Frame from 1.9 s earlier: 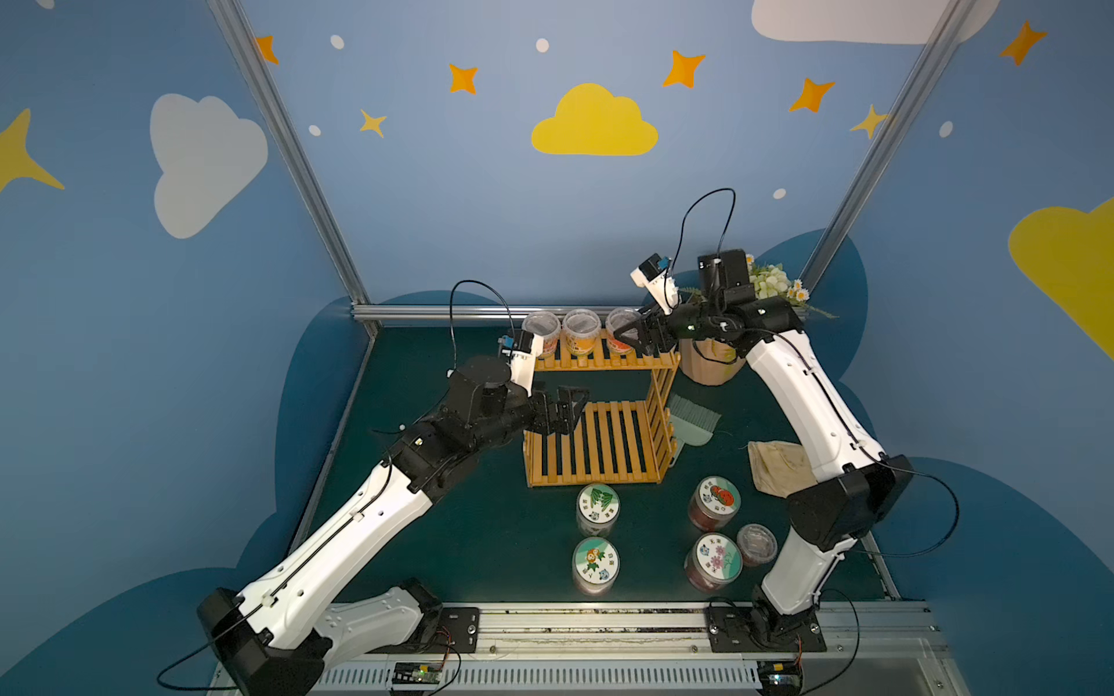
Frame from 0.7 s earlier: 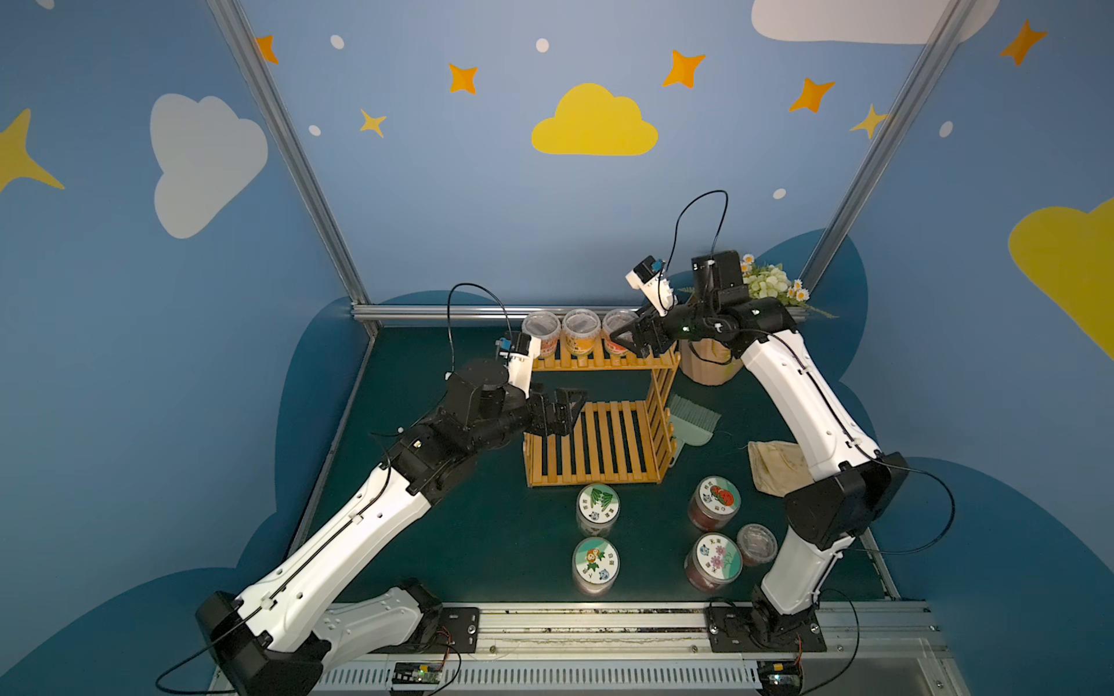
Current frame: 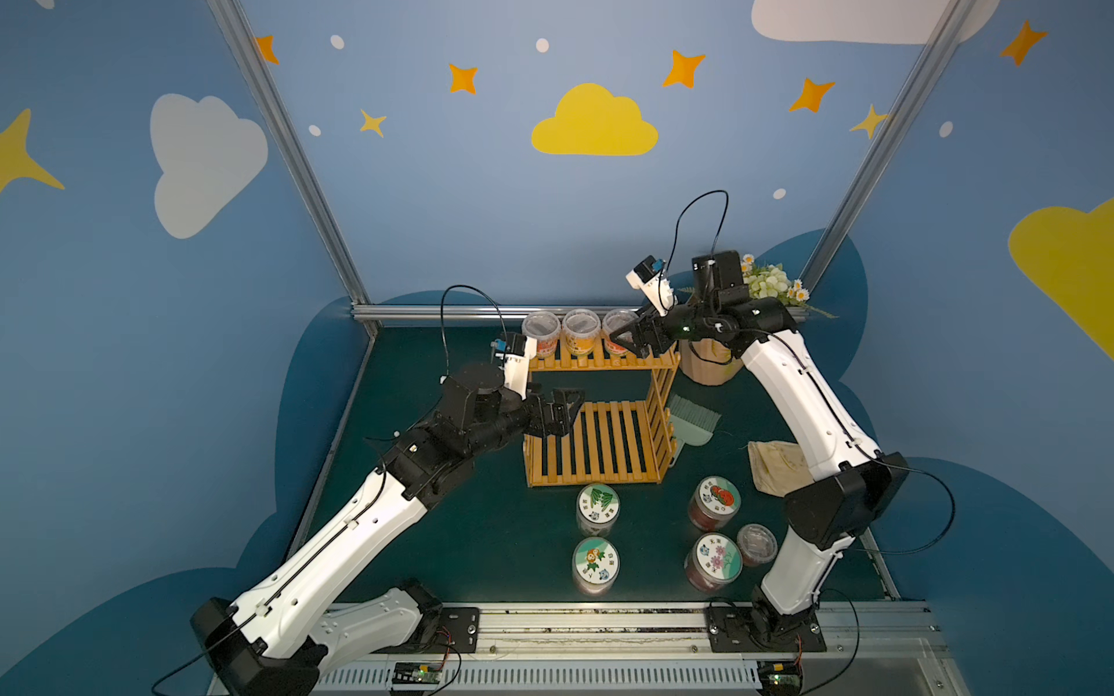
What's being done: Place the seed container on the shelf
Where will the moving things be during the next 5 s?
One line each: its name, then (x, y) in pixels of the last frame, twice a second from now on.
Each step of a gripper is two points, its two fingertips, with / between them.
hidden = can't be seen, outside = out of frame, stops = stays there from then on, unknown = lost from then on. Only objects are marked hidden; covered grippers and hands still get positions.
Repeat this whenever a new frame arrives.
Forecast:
left gripper: (583, 393)/(569, 430) (587, 393)/(573, 430) (591, 393)/(576, 430) (595, 393)/(580, 430) (598, 395)/(581, 431) (618, 414)/(597, 447) (674, 463)/(651, 492) (723, 502)/(701, 526) (723, 501)/(701, 524) stops
right gripper: (609, 334)/(630, 355) (611, 335)/(632, 356) (613, 336)/(635, 357) (614, 338)/(637, 358) (623, 338)/(646, 358) (659, 365)/(678, 390) (716, 431)/(724, 461) (748, 488)/(750, 520) (747, 503)/(755, 538) (745, 517)/(760, 555) (741, 519)/(761, 555)

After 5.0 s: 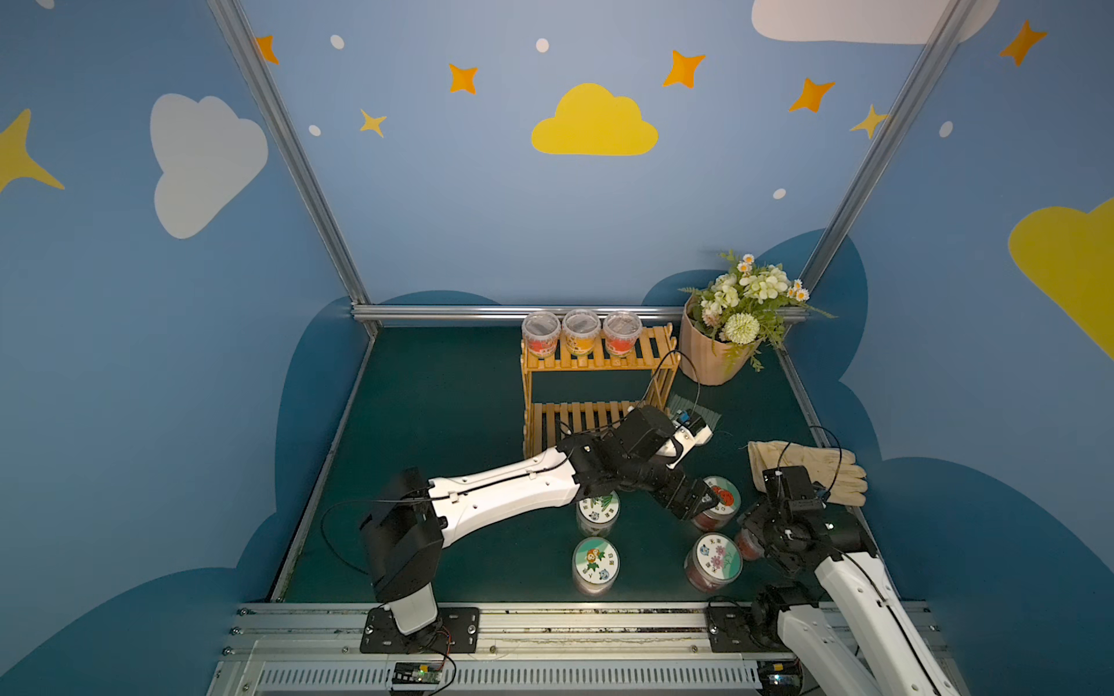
small clear seed cup with red contents: (752, 541) (750, 534) (751, 533) (751, 533) (753, 526) (753, 519) (753, 519) (756, 510) (759, 482) (751, 451) (730, 420)
left gripper: (719, 498)/(696, 519) (719, 498)/(696, 519) (715, 499)/(692, 520) (712, 498)/(689, 519) (712, 497)/(689, 519) (712, 496)/(689, 518) (713, 495)/(689, 517) (714, 494)/(689, 517) (714, 494)/(689, 517) (705, 488)/(681, 513) (684, 469)/(662, 500)
right gripper: (741, 519)/(761, 555) (743, 510)/(762, 545) (739, 508)/(763, 544) (735, 512)/(761, 548) (737, 507)/(761, 543) (737, 501)/(760, 538) (737, 502)/(760, 538) (741, 494)/(760, 528) (748, 467)/(758, 498) (744, 433)/(749, 465) (725, 400)/(729, 433)

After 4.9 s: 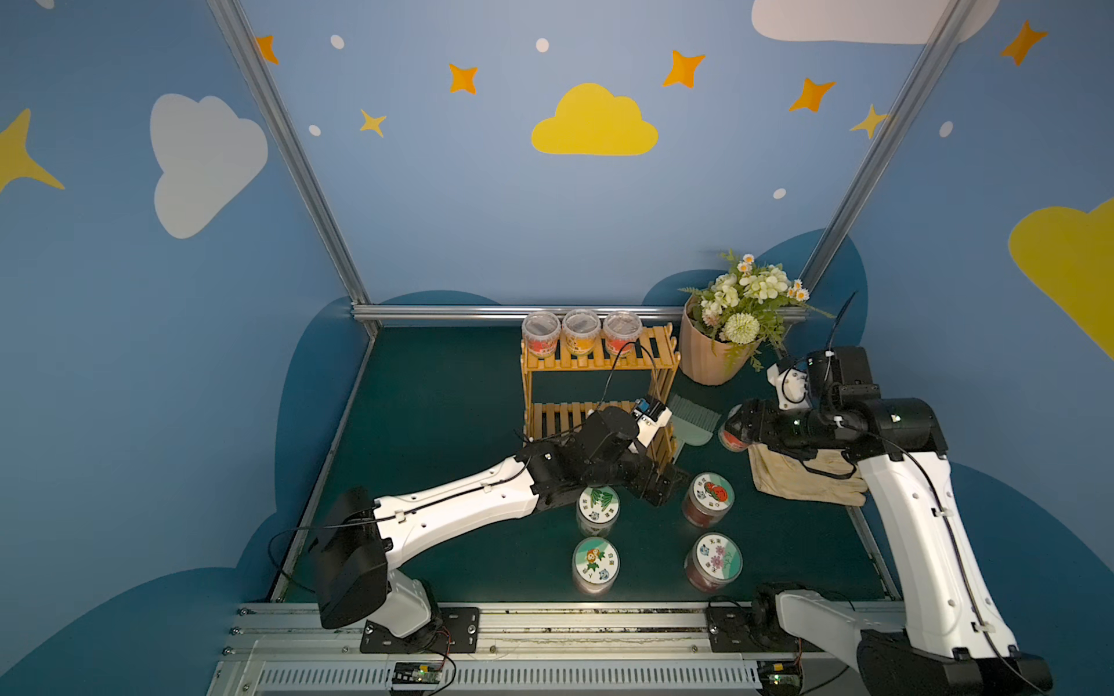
small clear seed cup with red contents: (738, 432) (700, 372) (675, 346) (668, 342) stops
left gripper: (688, 475)/(665, 505) (668, 445)/(649, 480) (658, 425)/(641, 461) (656, 417)/(638, 454) (653, 414)/(636, 451) (654, 414)/(635, 450) (655, 414)/(634, 448) (643, 407)/(621, 441) (634, 400)/(610, 434) stops
right gripper: (733, 411)/(736, 444) (694, 357)/(700, 388) (667, 332)/(672, 362) (660, 326)/(666, 355) (654, 324)/(661, 351) (659, 323)/(668, 351) (670, 322)/(681, 349) (672, 340)/(690, 368) (662, 346)/(685, 369) (653, 346)/(678, 366) (651, 345)/(677, 364)

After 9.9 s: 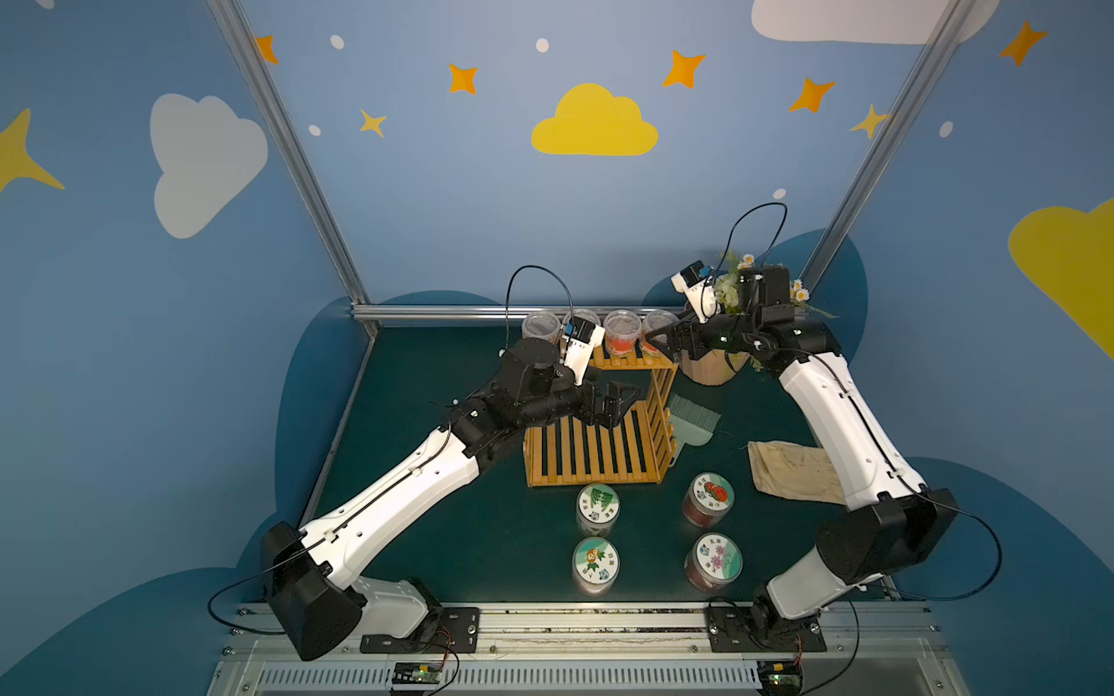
left gripper: (639, 390)/(618, 425) (638, 390)/(617, 425) (637, 391)/(616, 425) (635, 393)/(615, 426) (634, 393)/(614, 426) (634, 393)/(614, 426) (634, 393)/(614, 426) (621, 397)/(601, 433) (587, 427)/(570, 467) (587, 462)/(568, 500) (599, 502)/(580, 536)
right gripper: (646, 336)/(670, 358) (644, 338)/(668, 360) (644, 339)/(668, 361) (649, 339)/(673, 362) (646, 339)/(671, 362) (646, 339)/(670, 362) (644, 339)/(670, 362) (656, 341)/(679, 365) (672, 376)/(692, 405) (654, 447)/(678, 474) (638, 509)/(664, 536)

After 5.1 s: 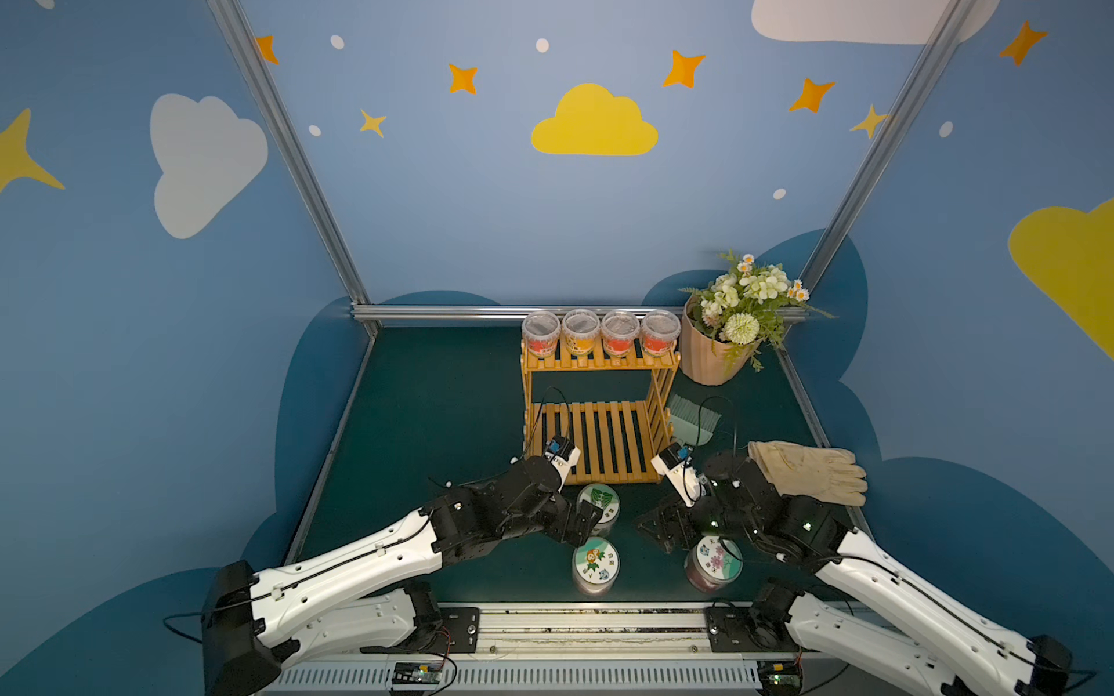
left gripper: (602, 510)/(583, 543) (590, 517)/(576, 552) (585, 518)/(573, 553) (588, 526)/(575, 559) (594, 541)/(578, 572) (583, 539)/(568, 575) stops
right gripper: (635, 520)/(661, 548) (619, 528)/(640, 557) (601, 529)/(621, 558) (600, 517)/(618, 547) (611, 501)/(625, 531) (589, 492)/(606, 522) (577, 488)/(596, 518) (580, 489)/(599, 521) (580, 492)/(598, 525) (580, 496)/(597, 531) (594, 499)/(609, 531)

